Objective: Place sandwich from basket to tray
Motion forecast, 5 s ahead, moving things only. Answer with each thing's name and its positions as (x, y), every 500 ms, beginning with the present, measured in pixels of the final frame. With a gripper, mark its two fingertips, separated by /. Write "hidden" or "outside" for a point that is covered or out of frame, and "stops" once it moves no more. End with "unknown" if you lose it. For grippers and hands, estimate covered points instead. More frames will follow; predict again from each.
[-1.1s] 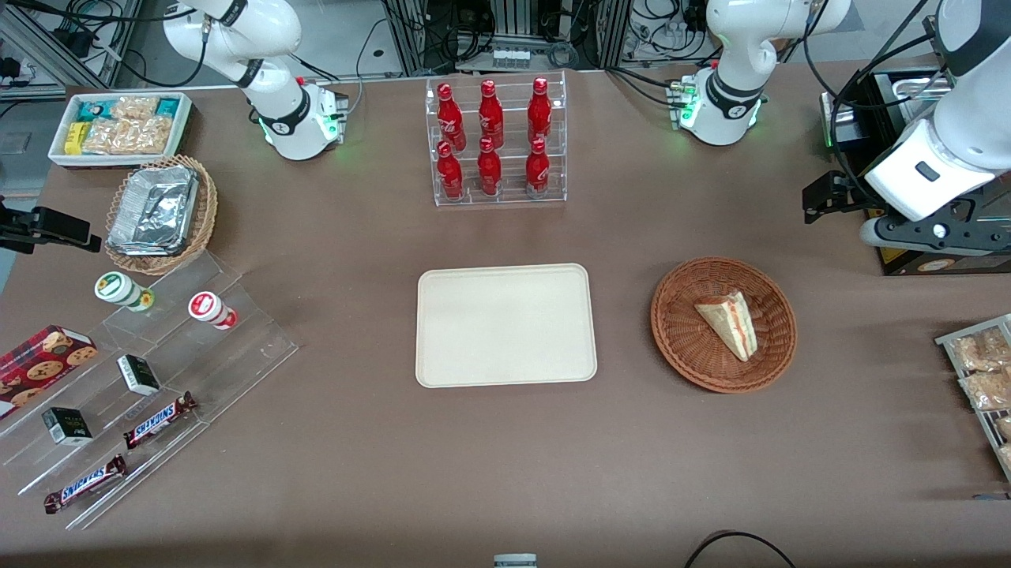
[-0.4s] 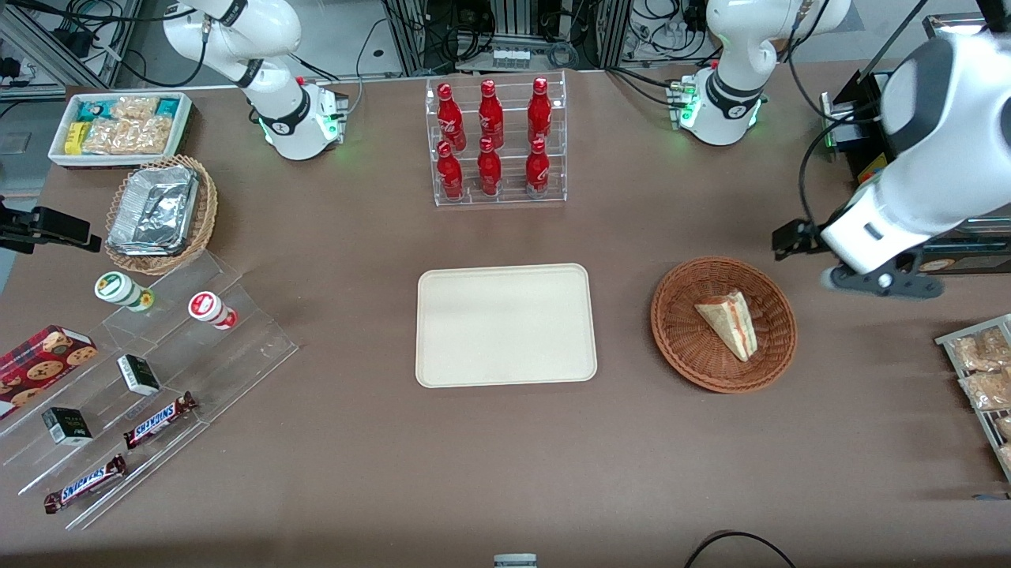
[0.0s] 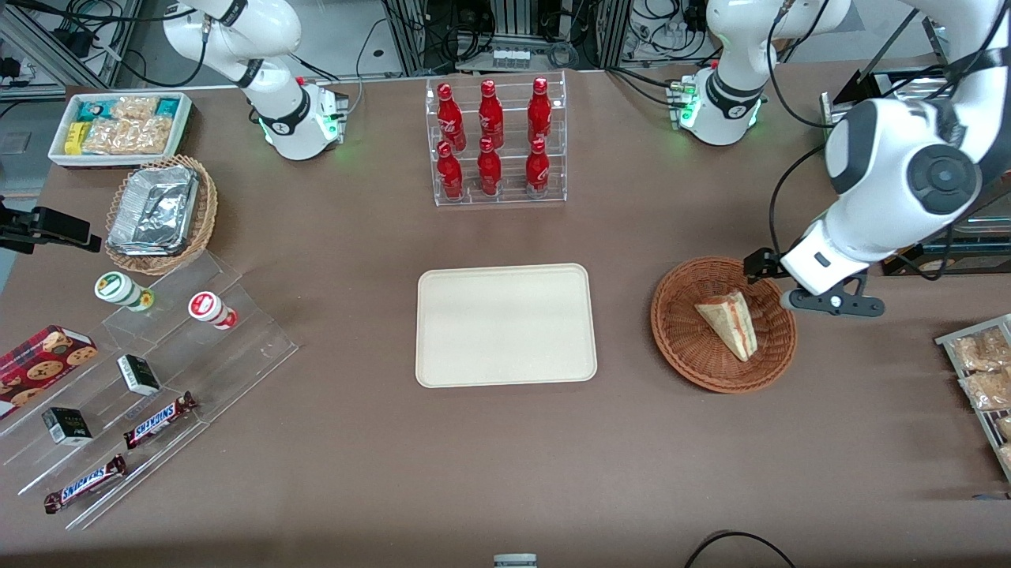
triangular sandwich: (730, 323) (730, 323) (730, 323) (730, 323) (730, 323) (733, 325) (696, 331) (614, 332) (545, 333) (524, 332) (512, 331)
gripper: (753, 279)/(805, 284) (739, 287)/(788, 288) (735, 307)/(770, 287) (722, 319)/(749, 292) (716, 320)/(741, 296) (726, 313)/(737, 305) (698, 315)/(705, 311) (608, 309)/(615, 308) (531, 309)/(538, 307) (506, 313)/(512, 311) (499, 317)/(518, 311)

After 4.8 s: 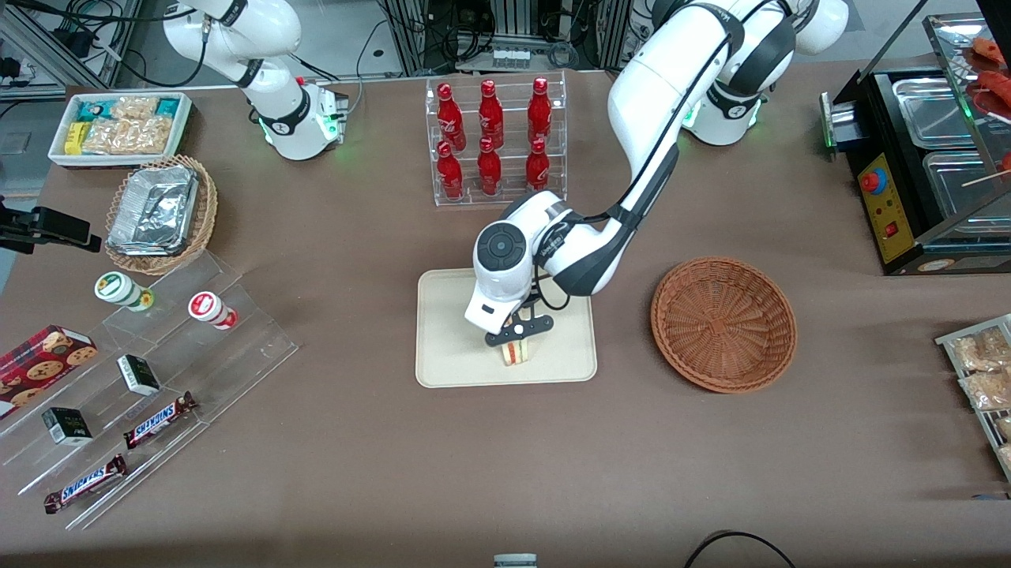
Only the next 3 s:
gripper: (505, 314)/(513, 312) (489, 320)/(524, 308) (519, 316)/(567, 304) (614, 333)/(665, 322) (713, 336)/(771, 331) (803, 278)/(866, 287) (817, 228)/(884, 236)

